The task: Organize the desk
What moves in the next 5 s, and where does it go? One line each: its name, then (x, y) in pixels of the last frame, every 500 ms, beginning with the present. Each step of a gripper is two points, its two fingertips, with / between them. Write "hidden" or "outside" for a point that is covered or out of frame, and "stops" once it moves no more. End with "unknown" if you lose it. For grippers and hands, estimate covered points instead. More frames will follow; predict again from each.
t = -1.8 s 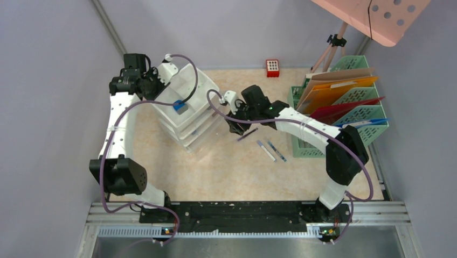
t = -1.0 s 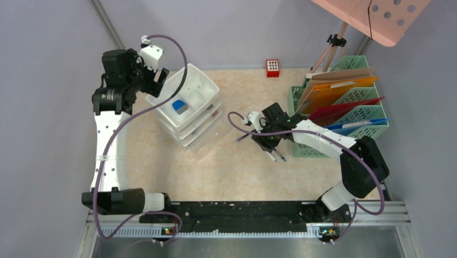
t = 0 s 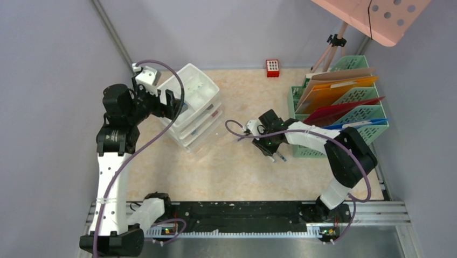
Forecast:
white marker with blue cap: (266, 150) hidden hidden hidden hidden hidden (209, 136) stops
robot's left gripper: (161, 91)/(181, 100) (159, 91)/(179, 98) (148, 89)/(171, 92) (140, 89)/(164, 89) (138, 89)/(162, 89) (137, 89)/(161, 89) (139, 91)/(163, 91) stops
robot's right gripper: (265, 154)/(267, 151) (258, 144)/(258, 144) (232, 128)/(232, 127) (219, 126)/(218, 125) (212, 134)/(211, 133) (213, 134)/(209, 128) (229, 129)/(226, 121) (251, 132)/(248, 123) (251, 139)/(249, 132) (250, 137)/(250, 137) (244, 132)/(244, 131)

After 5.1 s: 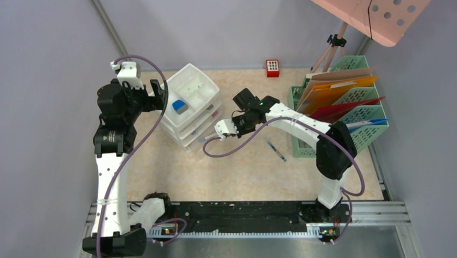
robot's right gripper: (240, 132)/(239, 131) (218, 125)/(218, 124) (215, 132)/(212, 128) (219, 129)/(216, 123) (260, 129)/(262, 119) (267, 145)/(271, 137) (271, 151)/(274, 146) (267, 144)/(268, 143) (233, 128)/(233, 127) (216, 132)/(215, 131) (212, 136)/(207, 129)

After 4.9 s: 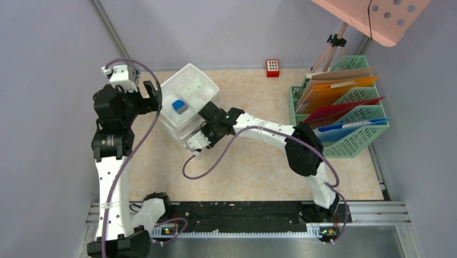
white plastic drawer unit: (187, 106) (187, 106) (187, 106) (187, 106) (186, 105) (183, 101) (182, 97) stops
clear plastic drawer: (202, 133) (202, 133) (202, 133) (202, 132) (199, 129) (195, 124) (193, 120) stops
blue and grey eraser: (180, 107) (180, 107) (180, 107) (180, 107) (179, 106) (178, 102) (177, 97) stops
robot's left gripper: (135, 94)/(159, 92) (137, 93)/(161, 91) (144, 80)/(166, 78) (158, 84)/(176, 81) (163, 84)/(180, 81) (161, 80)/(178, 78) (159, 77)/(177, 75) (152, 72)/(172, 72) (161, 76)/(177, 74) (165, 77)/(179, 76) (165, 77)/(178, 75)
robot's right gripper: (213, 136)/(208, 131) (212, 133)/(208, 125) (228, 139)/(226, 132) (224, 149)/(223, 145) (216, 144)/(215, 139) (206, 141)/(206, 136) (202, 137)/(203, 133) (211, 140)/(214, 135) (210, 124)/(212, 122) (211, 121)/(213, 121) (206, 124)/(208, 124)

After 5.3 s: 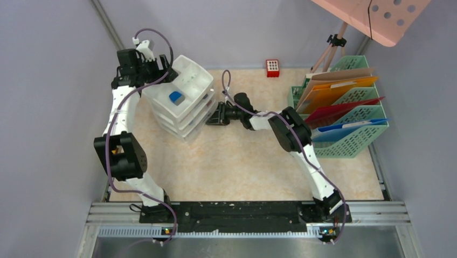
white plastic drawer unit: (180, 97) (180, 97) (181, 97) (181, 97) (179, 97) (179, 97) (179, 97) (179, 96) (179, 96) (182, 95) (193, 92)
clear plastic drawer: (191, 119) (191, 119) (191, 119) (191, 119) (191, 119) (190, 118) (190, 118) (189, 118) (190, 117) (193, 116) (201, 114)
blue and grey eraser: (176, 98) (175, 97) (176, 97) (176, 97) (175, 97) (174, 97) (174, 97) (174, 96) (174, 96) (177, 95) (186, 91)
robot's left gripper: (164, 76)/(178, 75) (162, 76)/(177, 74) (163, 77)/(178, 75) (163, 77)/(178, 75) (163, 76)/(178, 74) (163, 75)/(178, 73) (163, 75)/(178, 73) (162, 75)/(177, 72) (165, 76)/(177, 74) (171, 72)/(181, 74) (178, 61)/(194, 67)
robot's right gripper: (205, 123)/(207, 123) (208, 125)/(209, 125) (202, 127)/(204, 127) (200, 130)/(201, 130) (197, 128)/(198, 129) (192, 135)/(193, 136) (193, 140)/(194, 141) (190, 136)/(191, 137) (204, 138)/(206, 139) (230, 119)/(232, 119) (232, 121)/(234, 120)

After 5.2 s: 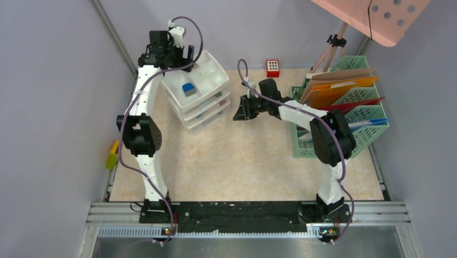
white plastic drawer unit: (197, 91) (196, 91) (196, 91) (194, 90) (191, 90) (188, 86) stops
clear plastic drawer: (204, 113) (204, 113) (204, 113) (200, 112) (197, 113) (193, 109) (191, 106) stops
blue and grey eraser: (189, 89) (188, 89) (188, 89) (184, 88) (179, 88) (176, 82) (174, 77) stops
robot's left gripper: (174, 60)/(192, 65) (140, 56)/(165, 56) (158, 97)/(178, 91) (159, 85)/(171, 83) (153, 75)/(161, 75) (155, 64)/(164, 67) (151, 54)/(165, 61) (138, 52)/(161, 59) (136, 83)/(161, 81) (138, 99)/(163, 100) (135, 108)/(161, 110)
robot's right gripper: (233, 119)/(235, 118) (237, 113)/(240, 111) (240, 117)/(242, 115) (242, 117)/(245, 115) (245, 118)/(247, 116) (247, 115)/(249, 113) (248, 116)/(252, 113) (249, 112)/(261, 99) (265, 95)/(284, 80) (302, 78)/(330, 67) (332, 96)/(363, 92)

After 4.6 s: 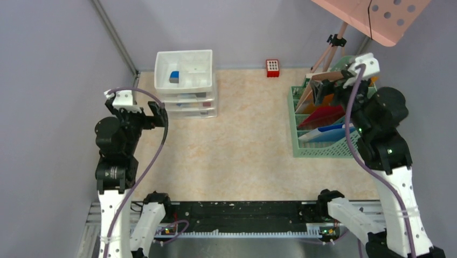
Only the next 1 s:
robot's left gripper: (137, 102)/(163, 102) (135, 109)/(161, 110) (139, 113)/(165, 114)
robot's right gripper: (312, 80)/(341, 70) (332, 98)/(363, 95) (332, 103)/(363, 99)

